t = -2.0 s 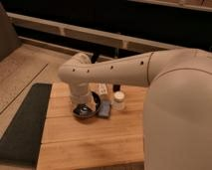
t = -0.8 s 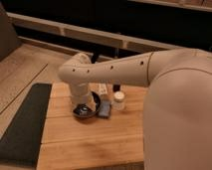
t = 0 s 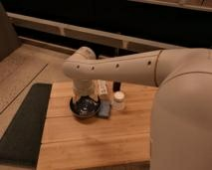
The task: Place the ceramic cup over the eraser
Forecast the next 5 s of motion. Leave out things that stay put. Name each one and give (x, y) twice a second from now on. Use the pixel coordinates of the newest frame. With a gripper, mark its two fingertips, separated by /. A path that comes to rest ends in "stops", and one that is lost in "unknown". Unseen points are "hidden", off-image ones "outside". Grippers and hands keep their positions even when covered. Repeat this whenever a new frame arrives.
robot's right gripper: (77, 102)/(97, 99) (83, 92)/(103, 89) (98, 96)/(118, 94) (118, 93)/(138, 94) (118, 92)/(138, 93) (122, 88)/(141, 89) (116, 89)/(133, 90) (114, 90)/(131, 91) (112, 92)/(129, 93) (111, 97)/(128, 97) (113, 98)/(125, 98)

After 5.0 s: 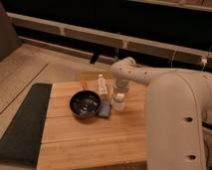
white ceramic cup: (119, 102) (123, 96) (127, 91) (129, 85) (132, 79) (127, 76) (123, 73) (119, 75) (118, 77) (120, 79) (121, 82)
robot's right gripper: (113, 98)/(125, 98) (122, 95)/(124, 95) (127, 87)/(129, 87) (129, 82)/(131, 82) (132, 73)/(133, 73) (130, 68)/(131, 68) (123, 69)/(124, 69) (118, 71)/(120, 71) (119, 73)/(120, 73) (121, 76)/(122, 75) (122, 78)/(123, 78)

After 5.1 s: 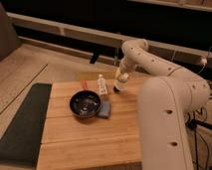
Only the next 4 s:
white ceramic cup: (122, 82) (119, 83) (119, 80) (119, 79) (119, 80) (118, 81) (117, 82) (117, 84) (117, 85)
robot's right gripper: (122, 78)/(123, 78) (119, 79)/(120, 79) (121, 75)/(122, 75) (120, 78)/(121, 78) (120, 78)/(121, 77) (119, 76)/(120, 76) (118, 79)/(119, 79) (118, 82)/(119, 81) (111, 84)/(123, 80)

